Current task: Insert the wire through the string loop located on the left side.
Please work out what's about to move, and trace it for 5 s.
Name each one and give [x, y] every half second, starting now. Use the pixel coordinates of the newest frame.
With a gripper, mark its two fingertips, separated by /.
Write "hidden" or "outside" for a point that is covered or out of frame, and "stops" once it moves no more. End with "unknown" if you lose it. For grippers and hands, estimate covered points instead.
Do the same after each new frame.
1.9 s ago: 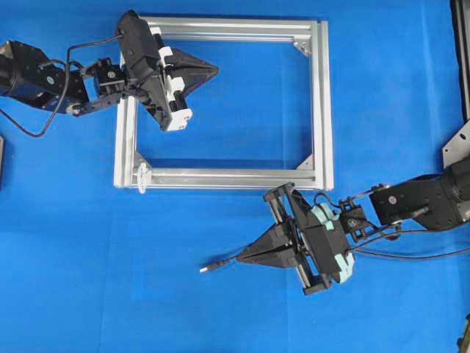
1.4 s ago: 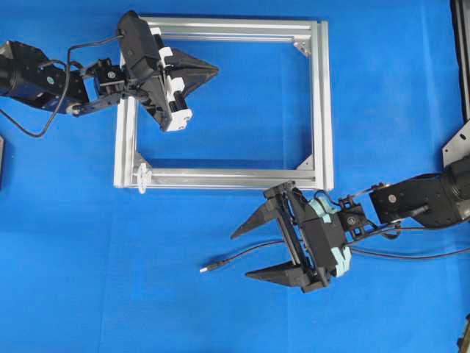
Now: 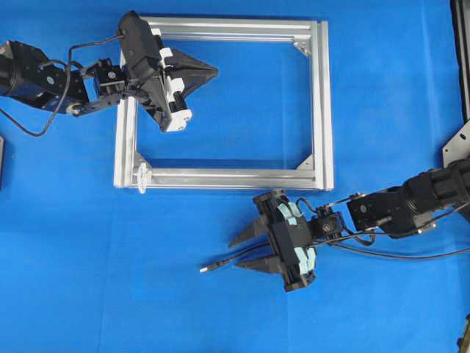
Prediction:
black wire with plug: [335, 250] [334, 248] [334, 246] [334, 245] [334, 243] [333, 236] [330, 214] [328, 202] [315, 203] [307, 203] [301, 201]
robot's right gripper: [236, 266]/[232, 251] [234, 259]/[234, 258] [237, 255]/[237, 254] [239, 250]/[239, 249] [239, 250]/[239, 249] [239, 250]/[239, 249] [230, 203]/[230, 202] [230, 174]/[230, 173] [201, 176]/[201, 175] [175, 177]/[175, 176] [175, 176]/[175, 175]

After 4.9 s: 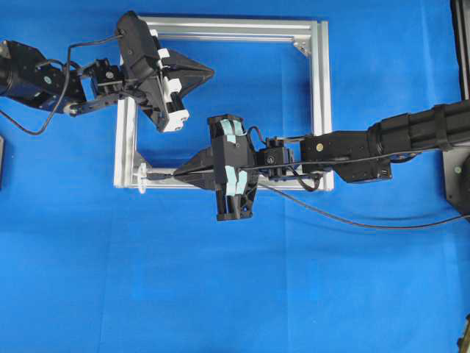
black wire with plug: [301, 201] [301, 201] [301, 201] [301, 201] [293, 205] [287, 208] stops
robot's left gripper: [211, 73]/[212, 76] [211, 73]/[212, 76] [211, 73]/[212, 76] [211, 73]/[212, 76] [211, 73]/[212, 76] [209, 75]/[210, 78] [197, 73]/[198, 76] [120, 71]/[121, 74] [82, 80]/[84, 83] [81, 150]/[81, 154] [78, 172]/[78, 176]
robot's right gripper: [175, 176]/[175, 175] [174, 176]/[174, 175] [175, 176]/[175, 175] [175, 176]/[175, 175] [158, 178]/[158, 177] [142, 176]/[142, 175] stops

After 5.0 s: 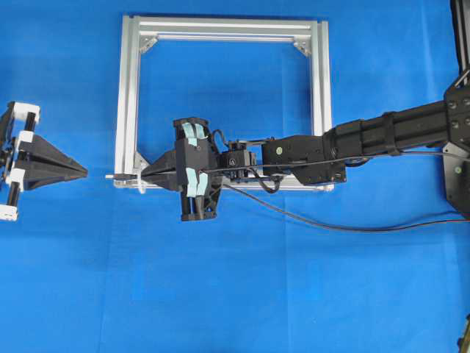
black wire with plug: [286, 210] [286, 210] [286, 210] [286, 210] [286, 210] [286, 210] [286, 210] [286, 210] [286, 210] [282, 211] [272, 213]
robot's left gripper: [78, 172]/[78, 176] [82, 156]/[74, 191] [86, 149]/[76, 199] [128, 153]/[125, 198] [132, 154]/[129, 198] [131, 158]/[128, 192] [124, 171]/[124, 177] [125, 171]/[124, 177] [125, 171]/[124, 177] [118, 170]/[118, 176] [92, 166]/[91, 173]
robot's right gripper: [140, 177]/[140, 176] [140, 177]/[140, 176] [140, 177]/[140, 176] [140, 177]/[140, 176] [141, 177]/[141, 176] [141, 177]/[141, 176] [141, 176]/[141, 175] [143, 177]/[143, 176] [144, 194]/[145, 160] [145, 202]/[147, 153] [147, 202]/[148, 154]

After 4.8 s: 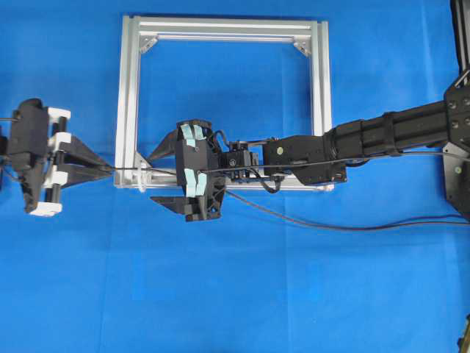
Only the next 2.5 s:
black wire with plug: [277, 212] [264, 214] [253, 215] [249, 214] [252, 216] [256, 218]
robot's left gripper: [103, 168]/[102, 174] [69, 164]/[68, 171] [43, 158]/[42, 166] [40, 155]/[39, 163] [42, 144]/[37, 174] [44, 134]/[34, 185]

